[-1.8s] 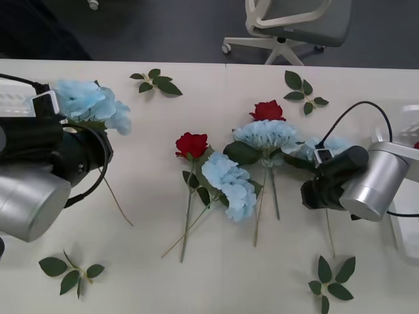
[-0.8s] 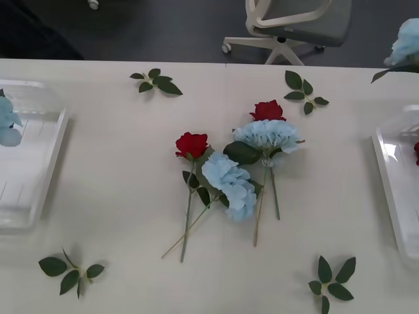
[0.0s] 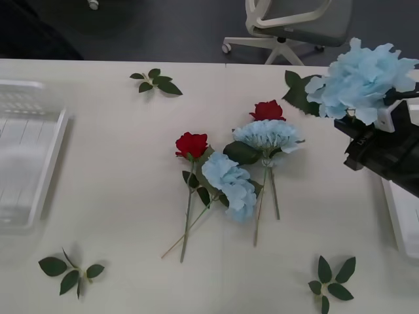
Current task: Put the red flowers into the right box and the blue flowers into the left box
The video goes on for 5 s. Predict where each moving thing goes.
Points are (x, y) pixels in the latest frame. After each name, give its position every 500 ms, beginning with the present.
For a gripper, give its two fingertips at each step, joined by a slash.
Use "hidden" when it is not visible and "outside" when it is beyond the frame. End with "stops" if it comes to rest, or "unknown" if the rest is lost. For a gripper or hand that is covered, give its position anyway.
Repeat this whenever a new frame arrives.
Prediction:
blue hydrangea flower: (354, 94) (287, 90) (223, 85) (180, 82) (141, 74) (95, 60) (76, 47) (78, 45) (79, 42) (87, 39) (105, 35)
robot's left gripper: outside outside outside outside (34, 122)/(6, 124) (62, 143)/(50, 125) (71, 171)/(73, 139) (84, 179)/(96, 141) (113, 154)/(127, 111) (134, 166)/(151, 117) (143, 144)/(145, 136)
robot's right gripper: (338, 118)/(339, 118) (286, 96)/(287, 95) (214, 98)/(214, 98) (188, 109)/(188, 109) (147, 105)/(147, 104) (94, 99)/(94, 98) (69, 94)/(69, 93) (69, 94)/(69, 93) (70, 93)/(70, 93) (73, 93)/(73, 93) (82, 92)/(82, 91)

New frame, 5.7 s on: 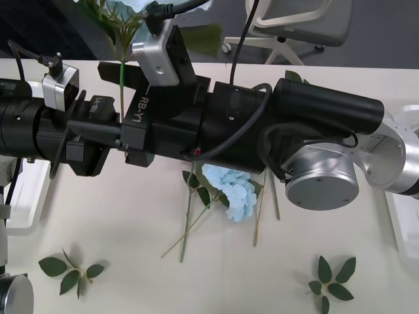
blue hydrangea flower: (131, 29) (85, 41) (40, 53) (3, 62) hidden hidden hidden (3, 117) (3, 119) (3, 119) hidden
robot's left gripper: (144, 139)/(144, 139) (125, 134)/(126, 134) (56, 145)/(56, 145) outside outside outside outside outside outside (71, 166)/(47, 152) (125, 147)/(94, 151)
robot's right gripper: (68, 116)/(95, 70) (92, 109)/(125, 54) (187, 91)/(218, 53) (243, 43)/(276, 20) (289, 35)/(318, 26) (298, 60)/(322, 73) (303, 103)/(341, 120) (275, 132)/(315, 141) (283, 134)/(323, 142) (277, 143)/(316, 148) (264, 149)/(302, 153)

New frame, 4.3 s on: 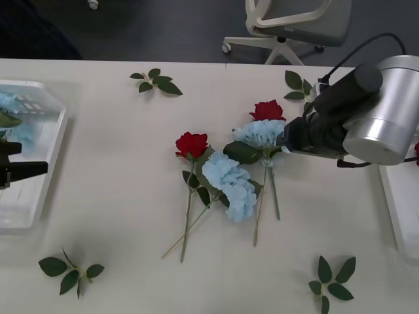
blue hydrangea flower: (264, 164) (264, 164) (264, 164) (264, 164) (264, 164) (274, 152) (317, 126) (347, 114) (354, 134) (361, 166) (353, 173)
red rose: (192, 181) (192, 181) (192, 181) (192, 181) (192, 181) (192, 181) (194, 181) (190, 167) (166, 139) (133, 108) (124, 115)
robot's left gripper: (45, 166)/(22, 148) (109, 153)/(81, 150) (155, 147)/(121, 153) (188, 156)/(155, 163) (208, 168)/(175, 170) (208, 175)/(176, 175) (204, 184)/(192, 183) (198, 177)/(198, 177) (162, 140)/(162, 140) (138, 117)/(138, 117) (113, 112)/(113, 112)
robot's right gripper: (280, 141)/(319, 148) (267, 143)/(305, 148) (255, 155)/(292, 157) (248, 167)/(283, 170) (253, 169)/(272, 173) (268, 162)/(268, 162) (325, 132)/(325, 132) (360, 118)/(360, 118) (360, 143)/(360, 143) (369, 176)/(369, 176) (355, 175)/(378, 179)

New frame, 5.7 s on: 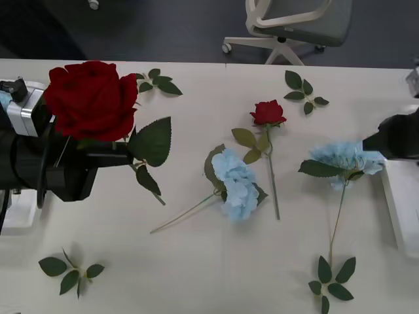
red rose: (113, 124) (164, 124) (198, 121) (221, 116) (233, 113) (230, 112) (227, 111) (241, 102) (293, 89) (364, 87) (416, 138)
robot's left gripper: (130, 154)/(130, 153) (170, 153)/(170, 152) (225, 146)/(225, 146) (236, 144)/(236, 143) (236, 144)/(236, 143) (235, 144)/(235, 143) (234, 142)/(234, 142) (233, 167)/(234, 120) (233, 173)/(234, 115) (226, 158)/(221, 106) (198, 176)/(191, 135)
robot's right gripper: (369, 146)/(411, 148) (316, 117)/(345, 95) (294, 158)/(315, 128) (273, 192)/(286, 151) (228, 207)/(237, 165) (190, 184)/(198, 159) (192, 170)/(193, 169) (192, 166)/(193, 165) (229, 151)/(229, 150) (307, 106)/(308, 105) (403, 115)/(404, 115)

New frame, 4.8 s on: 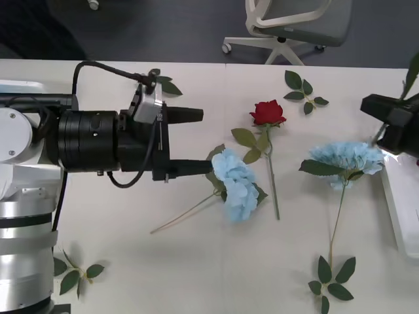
blue hydrangea flower: (223, 188) (223, 188) (223, 188) (223, 188) (223, 188) (223, 188) (223, 181) (224, 169) (168, 136) (64, 122) hidden
robot's left gripper: (209, 164)/(202, 119) (194, 185)/(182, 147) (194, 206)/(178, 171) (204, 213)/(186, 180) (214, 215)/(199, 183) (216, 213)/(204, 188) (205, 201)/(205, 201) (206, 185)/(206, 184) (160, 153)/(160, 153) (50, 150)/(50, 150) outside
robot's right gripper: (370, 101)/(371, 100) outside outside outside outside outside outside (415, 213)/outside (372, 200)/(411, 196) (329, 206)/(361, 206) (319, 196)/(350, 197)

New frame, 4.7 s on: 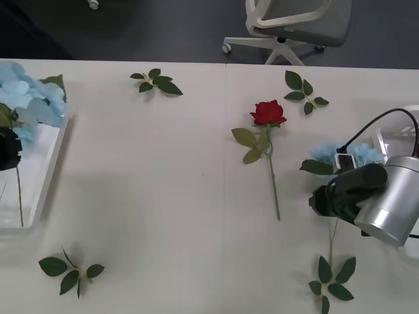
blue hydrangea flower: (342, 183) (342, 183) (346, 173) (350, 162) (351, 125) (331, 67) (296, 77) (277, 98) (232, 88) (187, 78) (173, 78)
blue hydrangea flower: (24, 121) hidden hidden hidden hidden (5, 165) (5, 165) (5, 165) hidden hidden hidden
robot's left gripper: (15, 145)/(14, 145) outside outside outside outside outside outside (72, 148)/(61, 142) (103, 183)/(105, 149) (127, 181)/(129, 142) (170, 172)/(165, 136)
robot's right gripper: (313, 202)/(344, 204) (329, 194)/(361, 196) (339, 195)/(352, 196) (346, 184)/(346, 184) (371, 140)/(371, 140) (335, 87)/(335, 87) (280, 87)/(280, 87) (248, 123)/(249, 123) (179, 111)/(179, 110) (164, 98)/(164, 98) (155, 109)/(155, 109)

